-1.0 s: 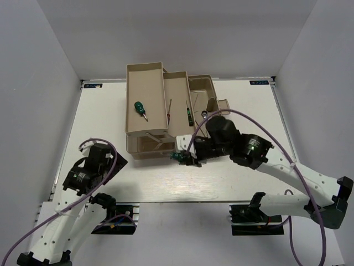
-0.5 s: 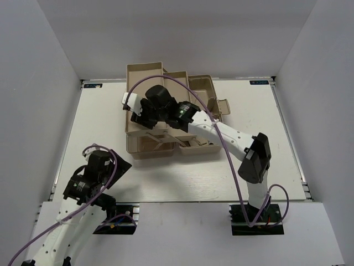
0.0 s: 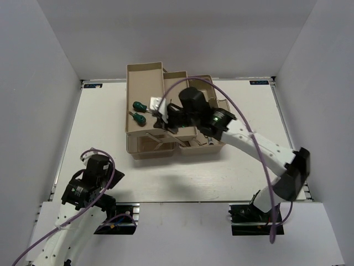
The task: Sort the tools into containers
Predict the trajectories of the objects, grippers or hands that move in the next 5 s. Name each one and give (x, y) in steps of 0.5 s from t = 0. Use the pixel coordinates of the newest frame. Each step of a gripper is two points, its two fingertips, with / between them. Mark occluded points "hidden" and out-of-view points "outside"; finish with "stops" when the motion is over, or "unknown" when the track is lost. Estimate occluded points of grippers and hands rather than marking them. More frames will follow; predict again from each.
stubby green screwdriver: (138, 118) (138, 118) (138, 118) (140, 119) (149, 112) (173, 104) (187, 96) (189, 98) (185, 103) (185, 108) (195, 112)
stubby green screwdriver: (142, 108) (142, 108) (142, 108) (143, 110) (152, 103) (181, 94) (194, 90) (198, 92) (202, 93) (208, 95) (217, 100)
beige toolbox with translucent lid: (174, 113) (174, 113) (174, 113) (175, 113) (179, 112) (186, 115) (187, 114) (188, 113) (192, 112) (197, 111) (204, 111)
robot's left gripper: (122, 175)/(123, 174) (117, 177)/(126, 167) (117, 176)/(124, 168) (122, 175)/(127, 168) (136, 174)/(140, 167) (141, 168)/(145, 161) (144, 148)/(148, 141) (146, 138)/(150, 132) (145, 126)/(150, 121) (156, 98)/(160, 94) (174, 98)/(181, 93)
robot's right gripper: (153, 127)/(153, 127) (153, 161)/(151, 149) (146, 159)/(143, 148) (145, 154)/(145, 154) (151, 150)/(151, 150) (159, 154)/(159, 153) (160, 152)/(160, 152) (162, 159)/(161, 145) (177, 131)/(177, 131) (230, 94)/(230, 94) (251, 102)/(251, 102)

